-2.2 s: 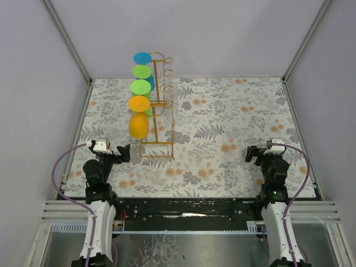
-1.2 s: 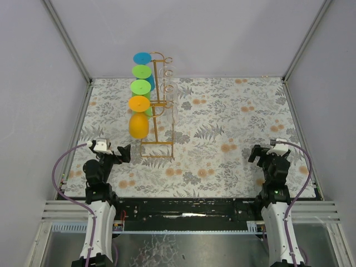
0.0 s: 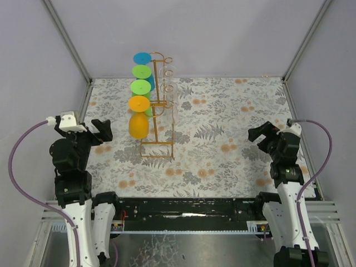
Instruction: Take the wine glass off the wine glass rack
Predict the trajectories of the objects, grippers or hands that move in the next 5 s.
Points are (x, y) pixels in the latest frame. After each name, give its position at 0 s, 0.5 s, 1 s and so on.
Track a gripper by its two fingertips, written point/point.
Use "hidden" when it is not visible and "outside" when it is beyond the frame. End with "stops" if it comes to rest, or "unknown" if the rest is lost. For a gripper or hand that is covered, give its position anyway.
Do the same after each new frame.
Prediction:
robot's left gripper: (88, 122)/(111, 120) (95, 99)/(113, 94) (122, 108)/(129, 100) (128, 106)/(132, 99) (131, 104)/(133, 99) (132, 103)/(133, 101) (133, 102)/(133, 102) (133, 102)/(133, 102) (131, 102)/(131, 101) stops
robot's right gripper: (250, 130)/(264, 139) (242, 107)/(255, 114) (238, 109)/(248, 116) (238, 110)/(248, 117) (237, 112)/(247, 119) (237, 114)/(247, 121) (237, 114)/(247, 122) (237, 116)/(247, 123) stops

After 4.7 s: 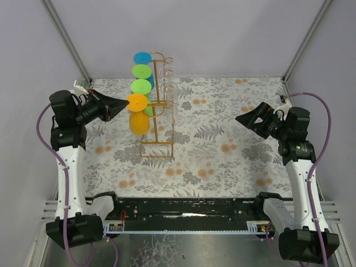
orange wine glass: (139, 115) (137, 115) (136, 115) (135, 115) (133, 115) (129, 113) (110, 98) (94, 48) (130, 30) (189, 49) (219, 85)
robot's left gripper: (129, 102)/(129, 101) (128, 102)/(128, 102) (126, 101)/(126, 101) (124, 103)/(124, 102) (124, 102)/(124, 102) (121, 102)/(121, 101) (104, 88)/(104, 88) (90, 48)/(91, 48) (113, 24)/(113, 24) (179, 52)/(180, 52) (223, 105)/(223, 106)
robot's right gripper: (237, 118)/(248, 125) (237, 118)/(248, 125) (237, 119)/(248, 126) (237, 119)/(249, 126) (237, 120)/(249, 127) (237, 120)/(249, 127) (237, 121)/(249, 128) (240, 104)/(252, 111) (243, 92)/(256, 99) (249, 92)/(264, 100) (261, 87)/(280, 96)

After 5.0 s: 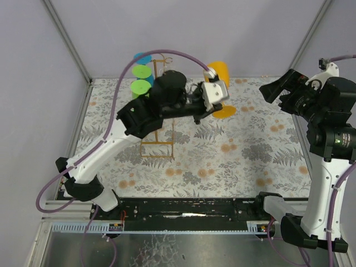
orange wine glass: (221, 87) (223, 104) (227, 105) (233, 109) (233, 112) (233, 116) (237, 117) (248, 112) (251, 110) (249, 110) (246, 110)
robot's left gripper: (223, 107)/(223, 108) (223, 129)/(223, 130) (225, 131)/(224, 131) (230, 137)/(230, 137) (231, 140)/(231, 141) (231, 144)/(231, 144) (232, 144)/(231, 146) (236, 134)/(231, 150) (238, 116)/(241, 138) (189, 63)/(209, 83) (167, 68)/(188, 84)
robot's right gripper: (261, 87)/(280, 96) (256, 98)/(274, 106) (250, 99)/(268, 106) (243, 100)/(258, 104) (234, 104)/(248, 104) (231, 107)/(245, 106) (233, 108)/(245, 108) (245, 101)/(261, 102) (252, 101)/(268, 105) (244, 104)/(259, 106) (241, 103)/(256, 102)

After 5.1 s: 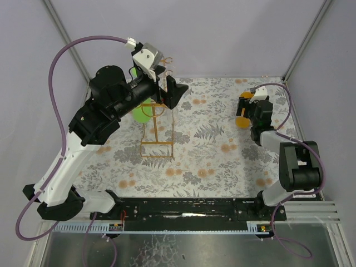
robot's left gripper: (166, 69)/(188, 85) (166, 70)/(187, 86) (128, 59)/(153, 67) (125, 87)/(137, 76) (131, 89)/(136, 78) (132, 88)/(134, 81) (132, 87)/(134, 82) (133, 85)/(133, 85) (133, 87)/(133, 86) (130, 85)/(130, 85) (126, 84)/(126, 84)
robot's right gripper: (239, 104)/(255, 103) (239, 103)/(257, 102) (254, 79)/(276, 81) (246, 74)/(267, 74) (244, 81)/(264, 81) stops

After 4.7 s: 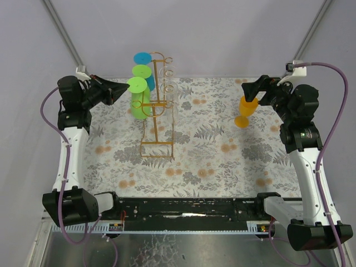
green wine glass: (139, 99) (136, 99) (135, 98) (132, 97) (117, 72) (112, 48) (115, 29) (172, 59) (201, 89) (213, 109) (218, 114)
robot's left gripper: (128, 84)/(128, 84) (125, 85)/(125, 84) (124, 85)/(124, 84) (123, 84)/(123, 84) (99, 69)/(99, 68) (108, 55)/(108, 55) (109, 38)/(110, 39) (172, 62)/(173, 63) (203, 103)/(203, 104) (216, 133)/(216, 134) (216, 140)/(215, 140)
robot's right gripper: (243, 84)/(263, 84) (244, 84)/(264, 84) (244, 85)/(264, 85) (244, 85)/(264, 85) (244, 86)/(264, 85) (244, 80)/(263, 84) (246, 82)/(266, 87) (250, 84)/(270, 90) (255, 84)/(277, 91) (257, 88)/(280, 94) (242, 105)/(261, 107)

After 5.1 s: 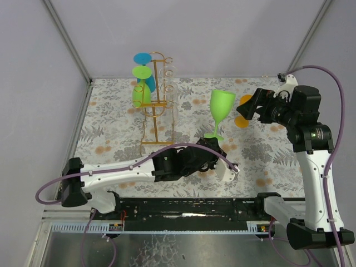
green wine glass: (219, 114) (222, 115) (224, 116) (226, 116) (228, 115) (232, 114) (253, 101) (269, 96) (277, 99) (276, 104) (272, 108)
robot's left gripper: (217, 140)/(217, 141) (219, 139)/(219, 139) (221, 143)/(221, 143) (221, 144)/(221, 145) (222, 145)/(222, 145) (228, 135)/(223, 147) (230, 125)/(228, 141) (222, 85)/(232, 113) (158, 32)/(187, 57) (143, 37)/(174, 57) (143, 41)/(173, 61)
robot's right gripper: (238, 108)/(256, 110) (234, 109)/(249, 108) (227, 108)/(239, 107) (222, 108)/(234, 106) (222, 109)/(232, 107) (229, 105)/(243, 104) (250, 90)/(268, 91) (268, 85)/(287, 88) (277, 92)/(295, 97) (269, 104)/(285, 109) (265, 102)/(282, 105)

